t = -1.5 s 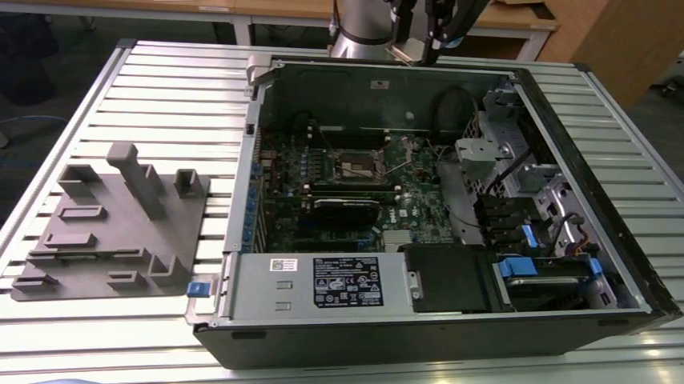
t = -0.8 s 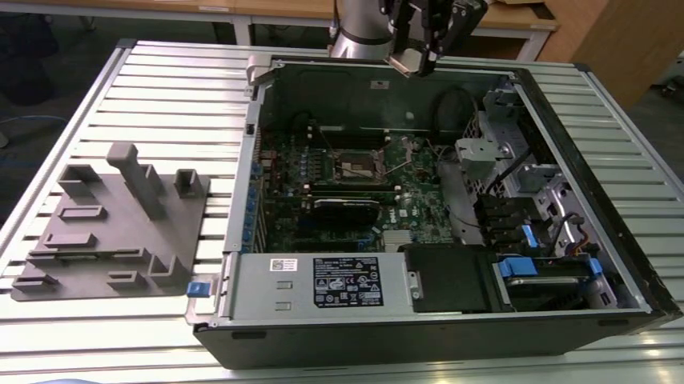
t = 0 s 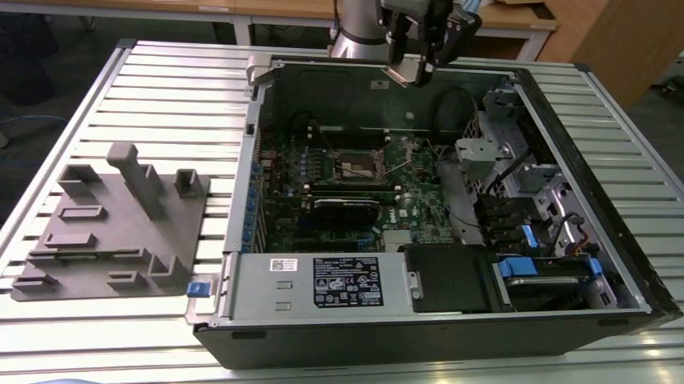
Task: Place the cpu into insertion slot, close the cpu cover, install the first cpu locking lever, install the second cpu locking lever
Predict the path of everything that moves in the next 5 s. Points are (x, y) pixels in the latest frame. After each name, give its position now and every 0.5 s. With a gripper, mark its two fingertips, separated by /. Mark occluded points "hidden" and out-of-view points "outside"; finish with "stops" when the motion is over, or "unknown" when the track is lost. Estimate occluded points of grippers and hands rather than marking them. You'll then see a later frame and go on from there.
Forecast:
square silver CPU chip: (404, 73) (399, 79) (395, 85) (390, 91) (388, 96) (387, 102) (386, 107) (384, 113) (383, 118) (383, 121) (382, 125)
gripper: (419, 97)/(396, 79) (416, 102)/(393, 85) (409, 108)/(387, 90) (406, 114)/(385, 96) (404, 119)/(384, 101) (402, 125)/(385, 106) (401, 130)/(385, 111) (399, 136)/(386, 116) (396, 141)/(386, 121) (394, 146)/(387, 125) (392, 151)/(388, 130)

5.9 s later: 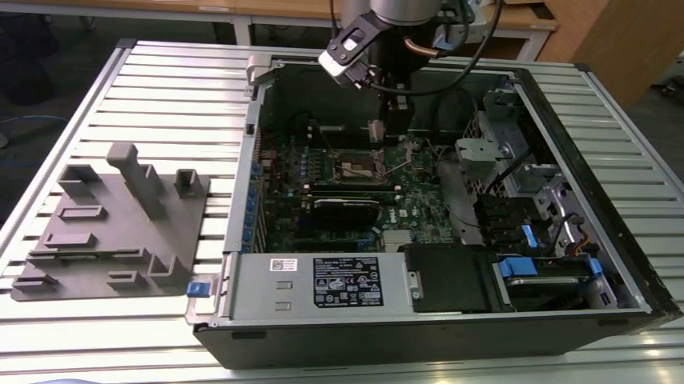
square silver CPU chip: (382, 131) (376, 135) (371, 139) (368, 142) (368, 142) (368, 142) (366, 142) (364, 143) stops
gripper: (390, 155)/(386, 134) (384, 159)/(381, 137) (378, 163)/(375, 142) (375, 166)/(373, 145) (375, 166)/(373, 145) (375, 166)/(373, 145) (375, 166)/(372, 145) (371, 167)/(368, 146) stops

